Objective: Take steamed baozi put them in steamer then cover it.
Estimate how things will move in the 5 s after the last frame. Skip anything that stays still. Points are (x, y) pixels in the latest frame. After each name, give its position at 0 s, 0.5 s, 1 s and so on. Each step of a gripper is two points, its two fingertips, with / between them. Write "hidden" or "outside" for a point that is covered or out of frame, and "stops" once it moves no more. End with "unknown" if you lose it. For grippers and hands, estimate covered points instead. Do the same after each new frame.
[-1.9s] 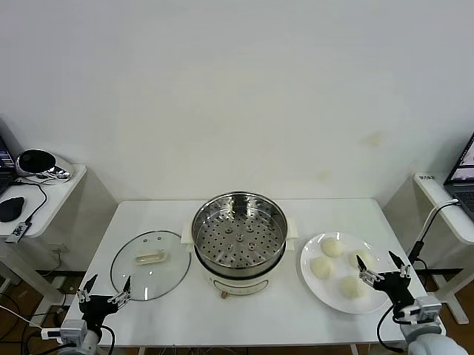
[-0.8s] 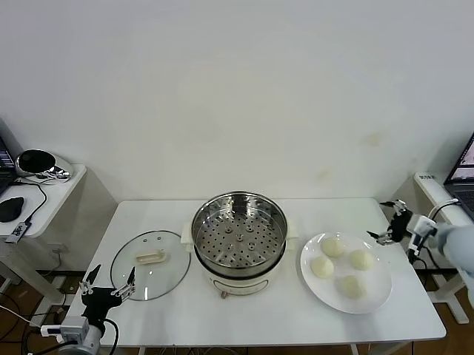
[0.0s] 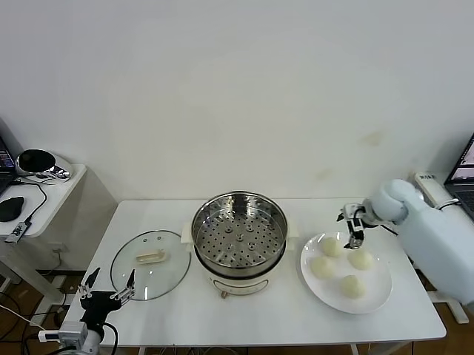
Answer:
white baozi: (332, 247) (332, 247) (332, 247) (331, 246) (332, 237) (320, 208) (284, 182) (250, 185) (243, 199) (239, 209) (238, 214)
robot's right gripper: (336, 223)/(343, 248) (334, 231)/(342, 255) (333, 235)/(340, 258) (330, 235)/(336, 255) (335, 228)/(339, 244) (313, 185)/(317, 202) (253, 169)/(266, 184) (238, 187)/(257, 195) (232, 204)/(251, 208) (229, 210)/(247, 214) (226, 210)/(251, 218)

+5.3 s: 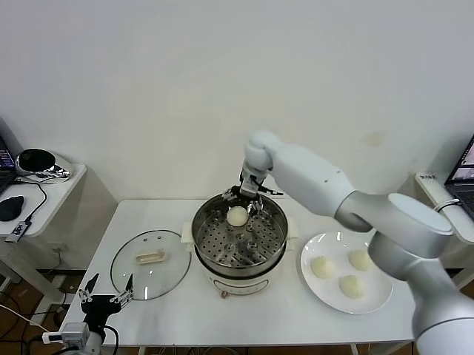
white baozi: (322, 267) (322, 267) (322, 267) (322, 267) (322, 267) (322, 267) (322, 267) (323, 264) (322, 248) (303, 232) (268, 234)
robot's left gripper: (99, 272)/(133, 272) (102, 272)/(136, 273) (104, 274)/(138, 275) (103, 274)/(138, 276) (101, 278)/(136, 280) (103, 281)/(137, 282) (104, 282)/(137, 283) (104, 282)/(138, 283) (107, 277)/(140, 279) (101, 268)/(135, 270) (100, 264)/(135, 266)
robot's right gripper: (229, 199)/(253, 211) (273, 175)/(291, 199) (328, 206)/(335, 234) (337, 239)/(343, 266) (329, 248)/(334, 275) (323, 252)/(327, 278) (322, 253)/(326, 278) (324, 255)/(327, 274) (326, 236)/(328, 255) (293, 202)/(296, 222) (241, 206)/(245, 225)

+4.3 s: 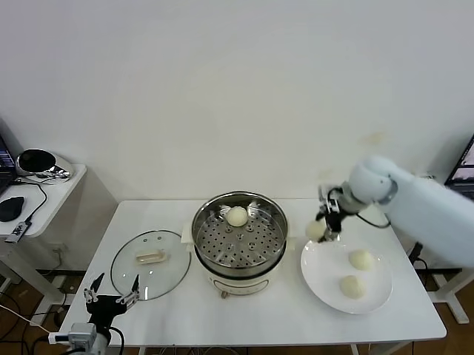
white baozi: (316, 231) (282, 233) (248, 235) (217, 237) stops
robot's left gripper: (104, 271)/(138, 272) (101, 264)/(136, 266) (101, 264)/(135, 266) (105, 266)/(139, 268) (105, 267)/(139, 268) (107, 266)/(141, 268) (112, 269)/(145, 271) (112, 275)/(146, 277) (113, 279)/(146, 281) (113, 282)/(146, 284) (114, 283)/(147, 285)
robot's right gripper: (310, 213)/(313, 233) (258, 198)/(261, 217) (226, 219)/(230, 238) (217, 229)/(219, 247) (214, 224)/(217, 249) (243, 202)/(247, 228) (312, 211)/(317, 239) (346, 246)/(351, 273) (354, 262)/(360, 290) (358, 269)/(364, 297) (356, 273)/(362, 300)

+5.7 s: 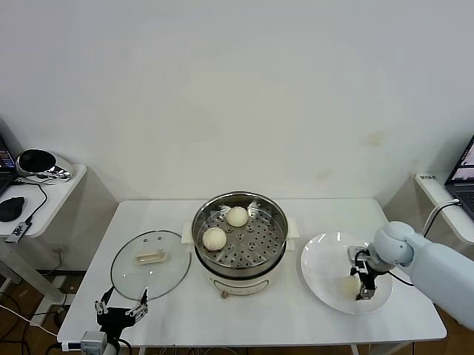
white baozi: (353, 286) (331, 256) (310, 226) (277, 207) (243, 215) (239, 236) (239, 249) (238, 254) stops
robot's left gripper: (115, 285)/(147, 287) (115, 283)/(148, 285) (108, 276)/(141, 277) (99, 273)/(133, 274) (93, 272)/(128, 272) (93, 271)/(128, 270) (95, 272)/(130, 271) (96, 273)/(130, 272) (96, 273)/(130, 272) (100, 271)/(134, 271) (108, 274)/(142, 276)
robot's right gripper: (353, 277)/(358, 299) (354, 270)/(357, 287) (323, 223)/(326, 240) (256, 195)/(269, 210) (230, 216)/(250, 220) (232, 241)/(251, 239) (228, 252)/(247, 250) (229, 259)/(248, 256) (223, 249)/(252, 247) (249, 205)/(275, 224) (324, 200)/(332, 228)

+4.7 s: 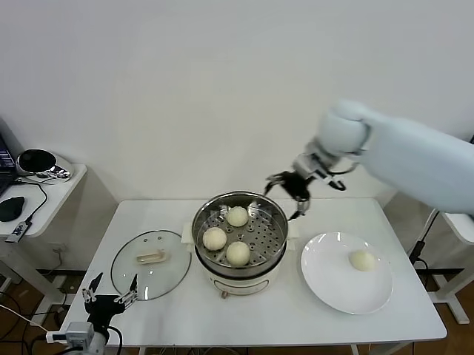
white baozi: (361, 260) (361, 260) (361, 260) (361, 260) (361, 260) (361, 260) (365, 255) (351, 233) (312, 200) (269, 205) (260, 220)
robot's left gripper: (103, 271)/(137, 272) (109, 276)/(143, 278) (109, 282)/(142, 283) (105, 286)/(138, 287) (106, 287)/(139, 288) (107, 287)/(140, 289) (110, 285)/(143, 287) (108, 275)/(140, 277) (100, 268)/(134, 270) (99, 265)/(133, 267) (96, 266)/(130, 268)
robot's right gripper: (280, 193)/(297, 219) (342, 212)/(347, 239) (364, 233)/(369, 258) (362, 243)/(368, 268) (361, 246)/(368, 270) (361, 248)/(367, 269) (367, 247)/(371, 264) (351, 222)/(354, 238) (308, 190)/(311, 206) (268, 196)/(272, 212) (261, 212)/(266, 227)

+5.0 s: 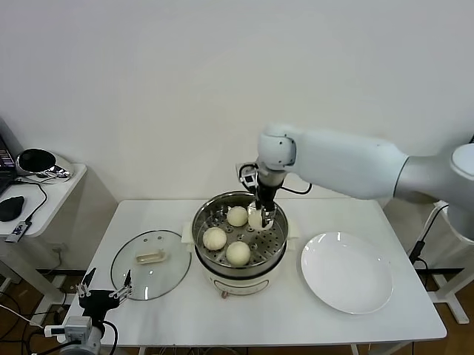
white baozi: (260, 220) (262, 224) (263, 229) stops
robot's left gripper: (96, 266)/(130, 268) (97, 267)/(131, 268) (99, 267)/(133, 269) (106, 272)/(140, 272) (111, 269)/(144, 267) (111, 258)/(143, 258) (106, 244)/(137, 255) (126, 246)/(144, 263) (130, 246)/(143, 263) (134, 239)/(145, 256) (133, 233)/(143, 250)
robot's right gripper: (261, 212)/(266, 227) (264, 220)/(269, 235) (265, 209)/(272, 233) (269, 182)/(267, 209) (296, 157)/(275, 179) (342, 205)/(315, 209) (355, 246)/(328, 243) (356, 257)/(329, 253) (354, 262)/(327, 258) (353, 268)/(326, 263) (354, 270)/(327, 265)

